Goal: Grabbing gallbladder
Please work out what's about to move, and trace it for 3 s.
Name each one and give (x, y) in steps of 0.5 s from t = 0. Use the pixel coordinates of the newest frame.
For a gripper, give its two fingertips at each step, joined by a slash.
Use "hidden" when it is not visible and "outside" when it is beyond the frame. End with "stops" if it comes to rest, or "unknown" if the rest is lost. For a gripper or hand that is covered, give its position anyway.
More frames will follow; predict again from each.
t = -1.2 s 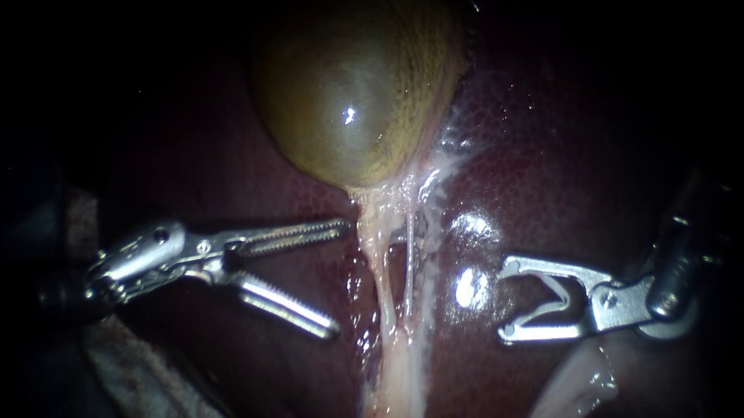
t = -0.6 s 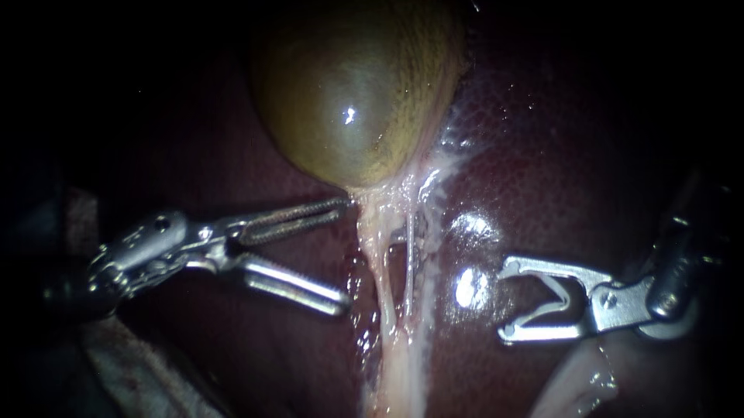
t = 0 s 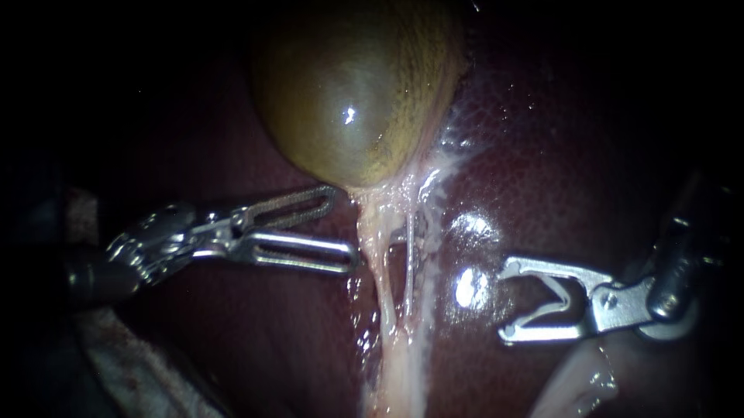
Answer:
left gripper: (337, 193)/(355, 258) (345, 194)/(369, 245) (354, 195)/(384, 232) (370, 196)/(398, 217) (384, 199)/(397, 207) (387, 201)/(391, 204) (387, 201)/(391, 204)

